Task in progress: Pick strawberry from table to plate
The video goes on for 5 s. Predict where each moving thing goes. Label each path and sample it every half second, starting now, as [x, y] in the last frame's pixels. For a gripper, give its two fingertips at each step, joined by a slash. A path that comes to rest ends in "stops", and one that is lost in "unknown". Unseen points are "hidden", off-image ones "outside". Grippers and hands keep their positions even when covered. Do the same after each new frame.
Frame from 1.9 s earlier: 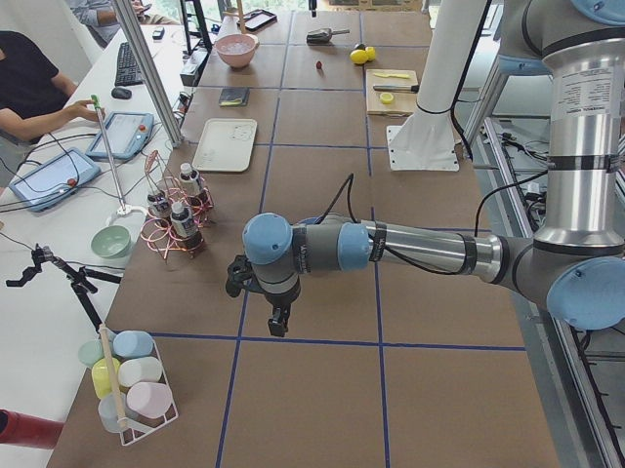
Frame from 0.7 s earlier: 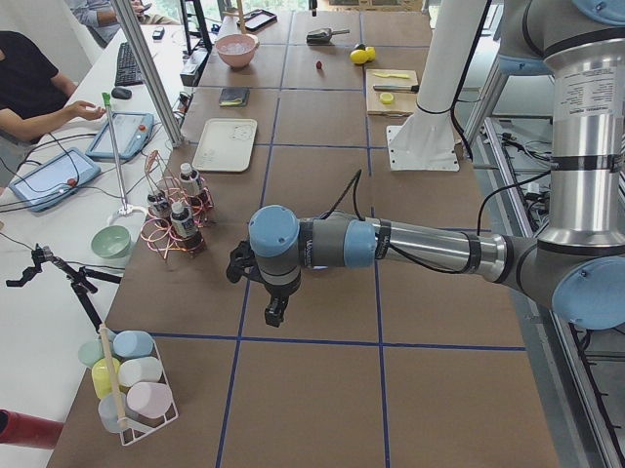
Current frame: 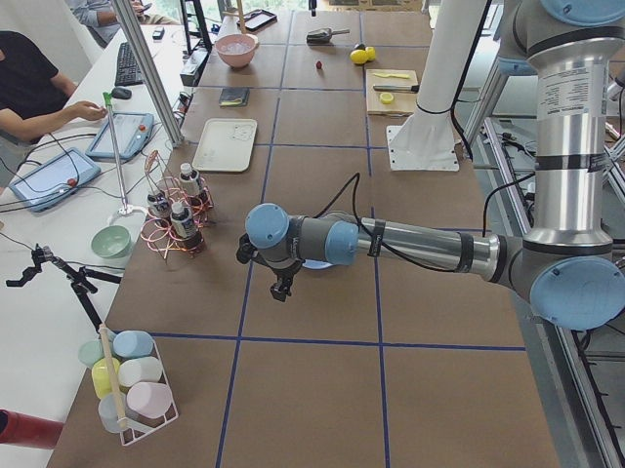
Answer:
blue plate: [317, 243] [317, 243] [317, 243] [317, 242] [316, 240] [310, 198] [313, 169] [318, 144] stops
left gripper: [274, 297]/[283, 300] [285, 291]/[294, 294] [296, 286]/[304, 288] [303, 282]/[309, 283] [304, 273]/[309, 274] [298, 224]/[303, 225] [303, 190]/[308, 191] [311, 161]/[315, 162] stops

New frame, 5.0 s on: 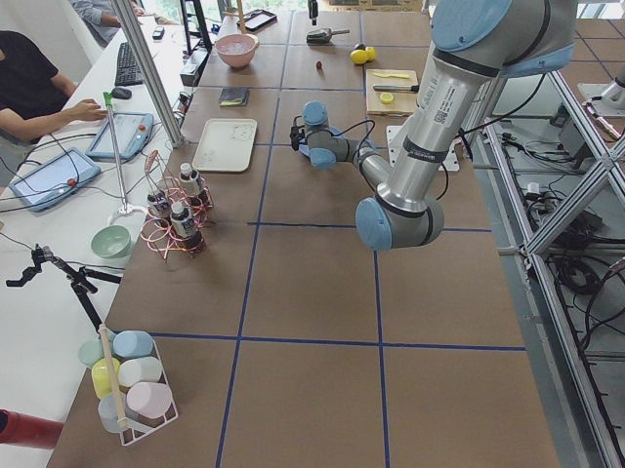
red strawberry: [318, 65] [318, 65] [318, 65] [318, 65] [317, 65] [317, 64] [316, 84] [318, 106] [320, 129] hidden hidden
left gripper: [311, 157]/[318, 159] [308, 160]/[315, 161] [305, 162]/[312, 164] [304, 165]/[310, 167] [302, 168]/[309, 170] [301, 171]/[307, 173] [297, 203]/[303, 205] [295, 218]/[301, 221] [294, 222]/[301, 224] stops
right gripper: [311, 25]/[316, 25] [315, 42]/[320, 42] [318, 58]/[323, 58] [318, 64]/[323, 64] [316, 65]/[321, 65] [315, 65]/[319, 65] [314, 85]/[319, 85] [316, 108]/[321, 108] [318, 130]/[323, 130] [318, 140]/[323, 140] [318, 141]/[323, 141]

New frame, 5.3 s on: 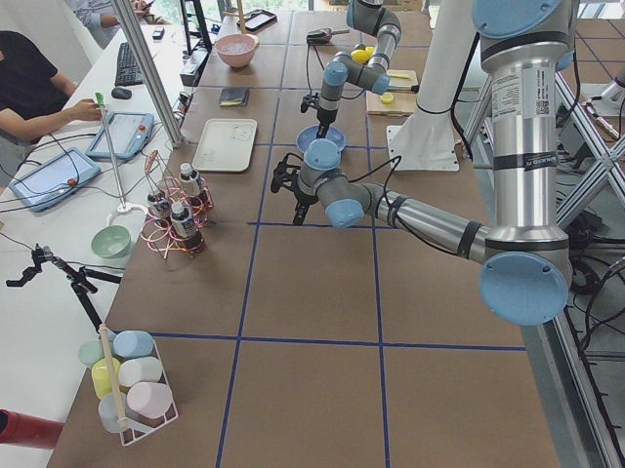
left gripper: [294, 223]/[301, 225] [293, 223]/[300, 225] [292, 240]/[299, 242] [290, 259]/[297, 263] [287, 280]/[294, 284] [281, 304]/[288, 307] [274, 327]/[283, 330] [275, 331]/[284, 334] [277, 334]/[286, 337] stops
right gripper: [318, 141]/[323, 141] [318, 141]/[323, 141] [315, 106]/[320, 106] [311, 65]/[316, 65] [309, 32]/[314, 32] [310, 21]/[314, 21] [311, 11]/[314, 11] stops

